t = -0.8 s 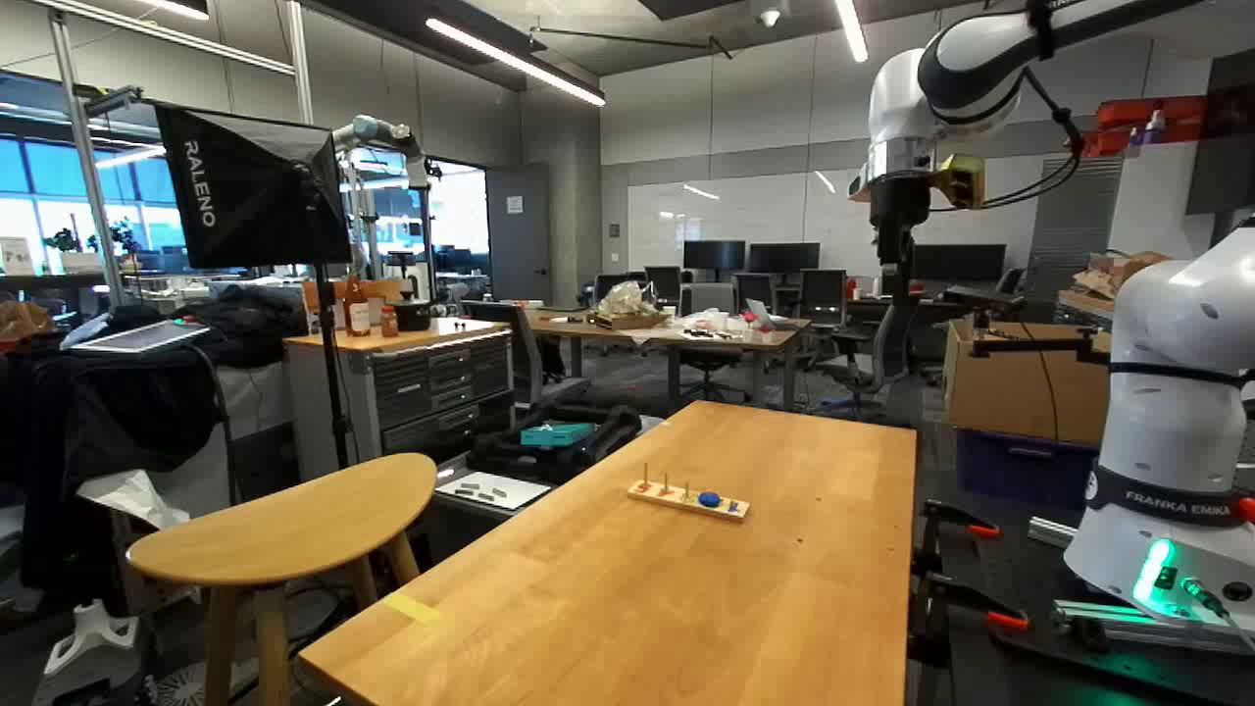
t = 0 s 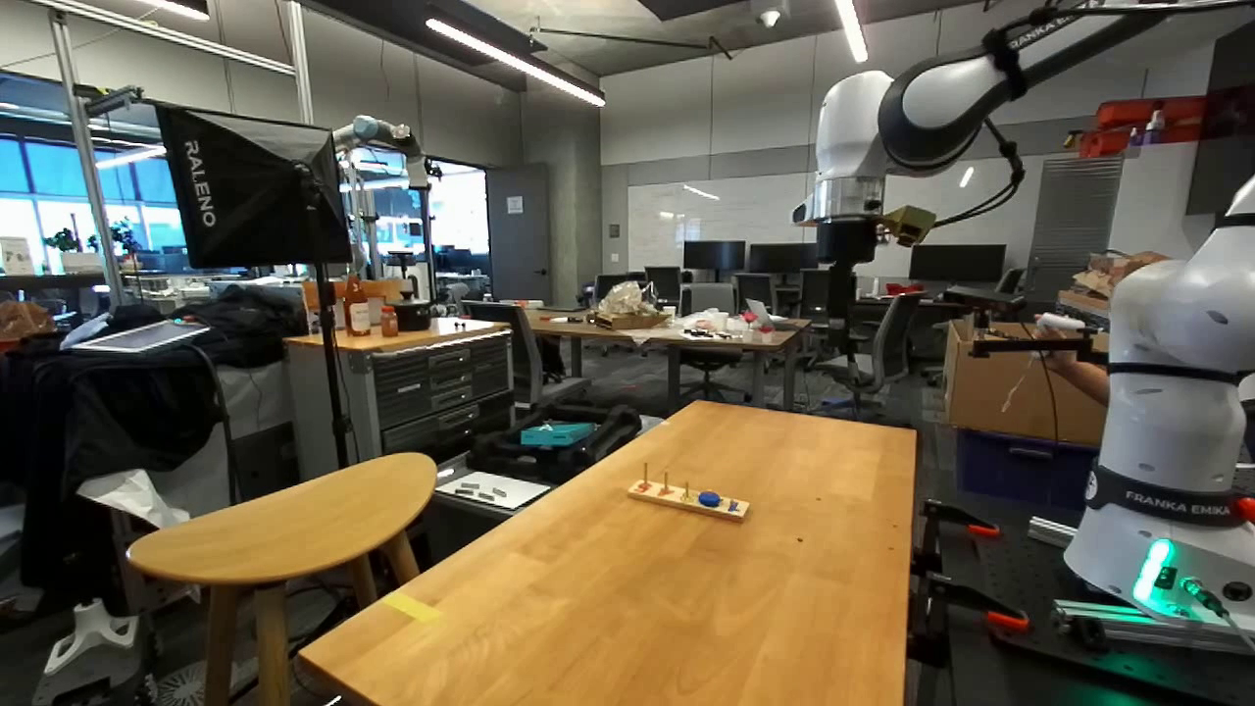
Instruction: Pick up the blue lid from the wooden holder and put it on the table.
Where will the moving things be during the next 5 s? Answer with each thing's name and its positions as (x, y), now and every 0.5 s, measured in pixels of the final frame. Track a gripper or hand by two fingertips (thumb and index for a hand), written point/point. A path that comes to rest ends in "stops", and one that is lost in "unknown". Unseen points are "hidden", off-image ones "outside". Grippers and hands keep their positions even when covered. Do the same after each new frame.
blue round lid: (708, 500) (708, 500) (708, 500) (708, 500) (708, 500) (708, 500) (708, 500) (703, 489) (695, 475) (691, 460) (725, 461)
human hand: (1053, 333)/(1039, 333) (1032, 355)/(1017, 357) (1015, 377)/(999, 380) (1003, 392)/(987, 396) (993, 395)/(977, 399) (990, 399)/(975, 403) (990, 402)/(975, 405) (1002, 398)/(986, 402) (1018, 392)/(1003, 396) (1033, 389)/(1017, 393) (1024, 414)/(1007, 417)
gripper: (843, 339)/(840, 344) (769, 396)/(763, 415) (736, 422)/(724, 441) (735, 458)/(720, 478) (727, 478)/(710, 499) (713, 480)/(696, 501) (713, 491)/(698, 510) (707, 498)/(698, 508) (701, 494)/(692, 504) (694, 457)/(685, 465) (733, 458)/(723, 466)

